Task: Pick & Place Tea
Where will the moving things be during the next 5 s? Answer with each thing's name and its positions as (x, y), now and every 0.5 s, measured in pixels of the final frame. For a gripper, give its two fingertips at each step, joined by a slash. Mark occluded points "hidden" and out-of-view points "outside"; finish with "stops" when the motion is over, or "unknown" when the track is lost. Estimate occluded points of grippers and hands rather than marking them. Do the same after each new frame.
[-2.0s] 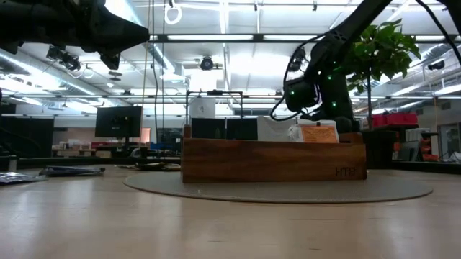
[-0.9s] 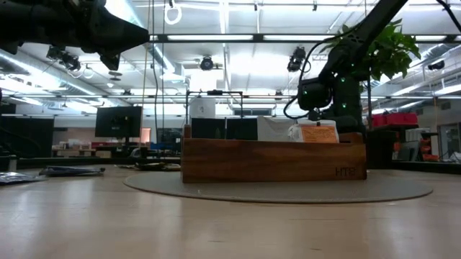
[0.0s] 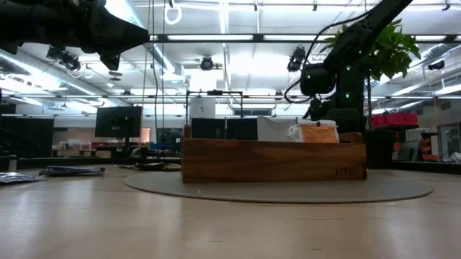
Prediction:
white and orange Tazo tea packet: hidden (327, 124) (321, 104) (313, 74) (318, 105) (324, 122) (326, 135) (326, 139) (328, 142) stops
robot's right gripper: (346, 159)/(346, 159) (334, 128)/(334, 128) (326, 91)/(326, 91) (316, 58)/(316, 58) (319, 90)/(319, 90) (326, 105)/(326, 105) (327, 118)/(327, 118) (330, 124)/(327, 121) (330, 106)/(323, 100) (302, 77)/(301, 74) (270, 58)/(273, 58)

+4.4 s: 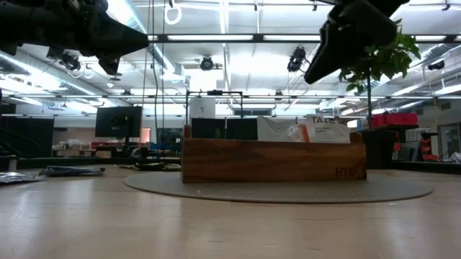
dark blackcurrant tea packet: (71, 171) (71, 171) (71, 171) (71, 171) (71, 171) (71, 171) (71, 171) (71, 171) (76, 166) (97, 138) (118, 110)
robot's left gripper: (149, 43)/(148, 39) (149, 45)/(147, 41) (147, 57)/(145, 53) (133, 95)/(132, 92) (121, 123)/(120, 120) (96, 153)/(96, 153) (106, 155)/(105, 154) (107, 156)/(106, 156) (92, 168)/(89, 172) (89, 176)/(88, 177) (105, 152)/(105, 152)
robot's right gripper: (307, 82)/(305, 78) (278, 60)/(280, 59) (249, 47)/(251, 50) (247, 51)/(250, 53) (248, 57)/(251, 58) (250, 63)/(253, 63) (251, 63)/(253, 63) (253, 66)/(255, 66) stops

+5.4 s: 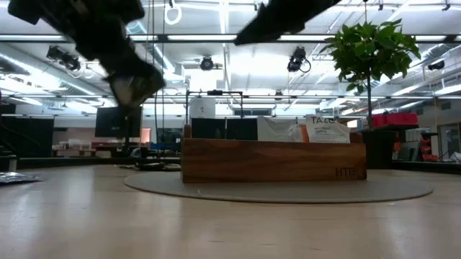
dark blackcurrant tea packet: (135, 88) (143, 68) (152, 48) (157, 36) (158, 35) (195, 52) (242, 84) (262, 99) (269, 112) (265, 116) (265, 141)
robot's left gripper: (150, 73)/(150, 73) (164, 14)/(163, 13) (170, 9)/(170, 9) (167, 14)/(167, 13) (169, 12)/(168, 10) (172, 17)/outside (166, 68)/(158, 56) (154, 81)/(148, 76) (149, 52)/(144, 45) stops
robot's right gripper: (238, 39)/(235, 43) outside outside (179, 6)/(173, 9) (179, 17)/(178, 17) (205, 41)/(205, 41) (253, 71)/(253, 71) (271, 82)/(271, 82) (275, 91)/(275, 91) (272, 99)/(272, 99) (271, 125)/(271, 125)

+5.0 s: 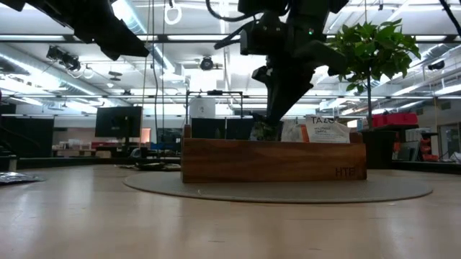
robot's left gripper: (148, 54)/(143, 47) (148, 54)/(143, 47) (145, 66)/(141, 60) (147, 63)/(142, 57) (147, 63)/(142, 57) (135, 77)/(129, 68) (108, 105)/(99, 97) (5, 110)/outside outside outside outside
robot's right gripper: (271, 125)/(271, 125) (273, 123)/(273, 123) (271, 118)/(271, 118) (268, 124)/(267, 124) (268, 122)/(265, 121) (276, 114)/(270, 113) (266, 79)/(261, 79) (253, 73)/(250, 74) (246, 75)/(246, 76) (243, 73)/(243, 73) (237, 66)/(238, 68)

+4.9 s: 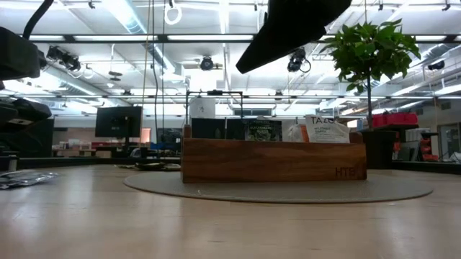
dark blackcurrant tea packet: (16, 179) (30, 156) (45, 133) (86, 97) (113, 67) (121, 60) (128, 65) (153, 64) (157, 47) (197, 24) (246, 54)
robot's left gripper: outside outside (30, 113)/(30, 113) (86, 75)/(86, 75) (114, 40)/(114, 40) (120, 30)/(120, 30) (124, 33)/(124, 32) (132, 36)/(115, 20) outside outside outside
robot's right gripper: (239, 69)/(240, 70) (217, 51)/(217, 55) (159, 75)/(158, 65) (144, 52)/(140, 39) (140, 44)/(137, 31) (141, 49)/(140, 40) (139, 40)/(138, 38) (159, 39)/(159, 39) (168, 21)/(167, 21) (199, 2)/(199, 2) (266, 38)/(266, 38)

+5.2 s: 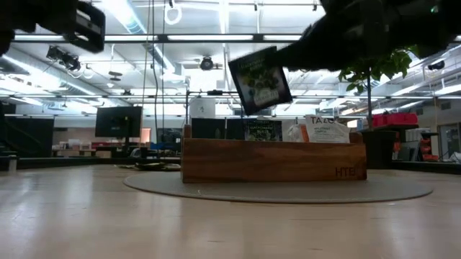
dark blackcurrant tea packet: (260, 81) (262, 96) (266, 115) (269, 127) (273, 144) (274, 153) (273, 153) (268, 155) stops
robot's left gripper: outside outside outside outside outside outside outside outside (126, 26)/(114, 13) (144, 40)/(137, 31) (157, 58)/(155, 52)
robot's right gripper: (266, 59)/(266, 59) (269, 78)/(269, 78) (266, 98)/(266, 98) (263, 112)/(262, 112) (263, 109)/(262, 110) (279, 107)/(277, 109) (283, 112)/(281, 114) (281, 127)/(279, 128) (272, 115)/(268, 115) (258, 74)/(254, 76) (297, 23)/(293, 28)

